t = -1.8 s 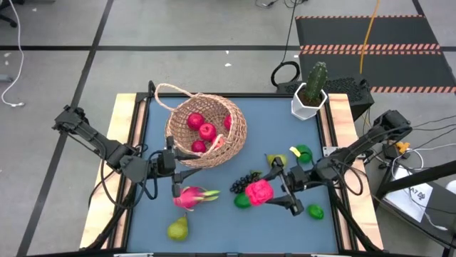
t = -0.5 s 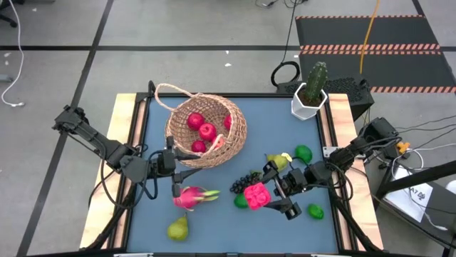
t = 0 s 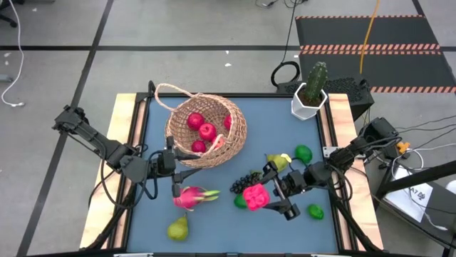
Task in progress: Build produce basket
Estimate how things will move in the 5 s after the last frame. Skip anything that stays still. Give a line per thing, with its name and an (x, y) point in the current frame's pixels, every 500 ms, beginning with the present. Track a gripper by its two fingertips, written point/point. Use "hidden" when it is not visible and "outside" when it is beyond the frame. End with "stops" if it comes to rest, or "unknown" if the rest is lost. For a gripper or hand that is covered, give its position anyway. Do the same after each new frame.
pink bell pepper: (256, 197) (252, 201) (247, 185) (248, 171) (247, 170) (246, 178) (245, 181) (244, 181) (244, 181) (240, 178) (207, 139)
robot's left gripper: (201, 158)/(202, 169) (201, 158)/(202, 169) (213, 170)/(213, 182) (225, 165)/(228, 189) (235, 168)/(239, 190) (238, 168)/(240, 189) (239, 171)/(240, 193) (239, 174)/(240, 190) (239, 174)/(240, 190) (234, 169)/(236, 187) (199, 134)/(207, 154)
robot's right gripper: (262, 205)/(254, 186) (256, 209)/(251, 189) (247, 196)/(248, 178) (246, 177)/(252, 161) (246, 178)/(251, 163) (246, 185)/(249, 169) (245, 190)/(247, 173) (245, 190)/(247, 173) (247, 194)/(250, 171) (265, 202)/(266, 175) (266, 195)/(269, 171)

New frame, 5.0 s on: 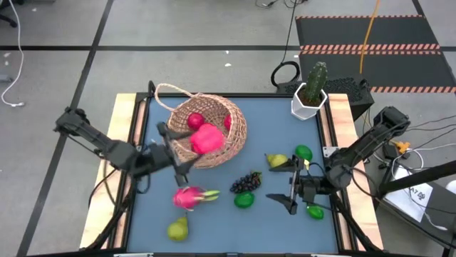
pink bell pepper: (207, 139) (179, 105) (179, 91) (196, 99) (199, 112) (205, 116) (209, 123) (228, 134) stops
robot's left gripper: (199, 134)/(207, 154) (169, 104)/(180, 121) (167, 84)/(180, 99) (188, 94)/(197, 108) (194, 108)/(203, 120) (200, 111)/(209, 123) (202, 111)/(212, 124) (203, 107)/(213, 121) (198, 117)/(206, 132) (203, 143)/(207, 160) (201, 149)/(204, 166)
robot's right gripper: (266, 195)/(269, 171) (262, 188)/(267, 165) (262, 187)/(267, 163) (262, 187)/(266, 163) (262, 187)/(266, 163) (261, 187)/(266, 164) (261, 187)/(266, 164) (261, 187)/(266, 164) (260, 177)/(268, 154) (261, 177)/(269, 157) (250, 162)/(257, 146)

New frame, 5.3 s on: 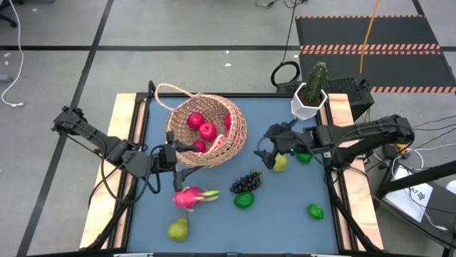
green pear: (277, 161) (277, 161) (277, 161) (277, 161) (277, 161) (279, 161) (282, 158) (282, 159) (268, 166) (258, 177) (256, 179)
robot's left gripper: (201, 149)/(204, 166) (200, 148)/(203, 165) (200, 148)/(203, 165) (200, 148)/(203, 165) (200, 148)/(203, 165) (200, 148)/(203, 165) (200, 148)/(203, 165) (200, 148)/(203, 165) (200, 148)/(203, 165) (207, 152)/(211, 169) (219, 158)/(222, 175)
robot's right gripper: (254, 152)/(263, 137) (267, 157)/(277, 142) (266, 160)/(273, 145) (266, 160)/(272, 145) (267, 158)/(272, 147) (268, 156)/(271, 151) (270, 155)/(270, 155) (267, 156)/(267, 156) (252, 161)/(252, 161) (247, 182)/(247, 182) (247, 181)/(247, 181)

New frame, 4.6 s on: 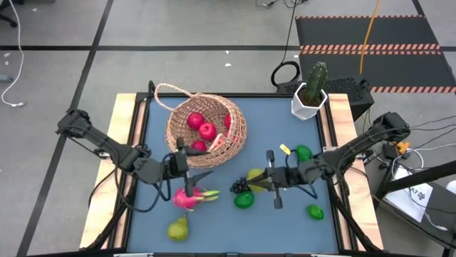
green pear: (256, 179) (256, 179) (255, 180) (254, 179) (254, 177) (254, 177) (254, 178) (254, 178) (253, 179) (252, 181) (231, 171)
robot's left gripper: (210, 154)/(214, 171) (221, 158)/(224, 176) (228, 172)/(227, 193) (241, 167)/(241, 194) (250, 165)/(249, 191) (254, 169)/(253, 190) (257, 173)/(256, 189) (257, 174)/(256, 188) (257, 175)/(256, 188) (255, 175)/(254, 189) (239, 173)/(237, 188)
robot's right gripper: (247, 183)/(247, 183) (248, 182)/(248, 182) (252, 186)/(252, 186) (253, 182)/(253, 182) (251, 178)/(251, 178) (249, 177)/(249, 177) (249, 177)/(249, 177) (249, 177)/(249, 177) (250, 179)/(249, 176) (261, 185)/(259, 172) (273, 187)/(271, 174)

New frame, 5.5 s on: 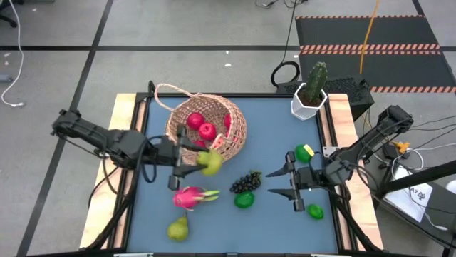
green pear: (209, 161) (198, 144) (194, 132) (195, 123) (196, 115) (200, 114) (206, 117) (218, 124) (220, 127) stops
robot's left gripper: (211, 152)/(209, 167) (194, 130)/(195, 144) (193, 126)/(195, 140) (191, 114)/(196, 127) (192, 97)/(199, 107) (203, 103)/(210, 111) (209, 106)/(216, 113) (212, 106)/(220, 116) (210, 107)/(219, 118) (202, 125)/(206, 136) (193, 161)/(195, 174)

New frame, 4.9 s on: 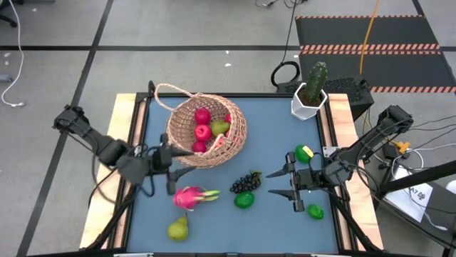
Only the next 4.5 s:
robot's left gripper: (195, 154)/(197, 166) (188, 193)/(188, 207) (182, 221)/(181, 234) (177, 235)/(177, 243) (166, 233)/(166, 236) (154, 217)/(155, 220) (180, 236)/(179, 240) (176, 239)/(176, 243) (171, 246)/(171, 250) (172, 245)/(172, 249)
robot's right gripper: (268, 190)/(266, 178) (268, 190)/(266, 178) (268, 190)/(266, 178) (268, 191)/(266, 178) (268, 190)/(266, 177) (268, 190)/(266, 177) (249, 199)/(248, 187) (213, 220)/(212, 208) (198, 225)/(198, 214) (194, 232)/(192, 222)

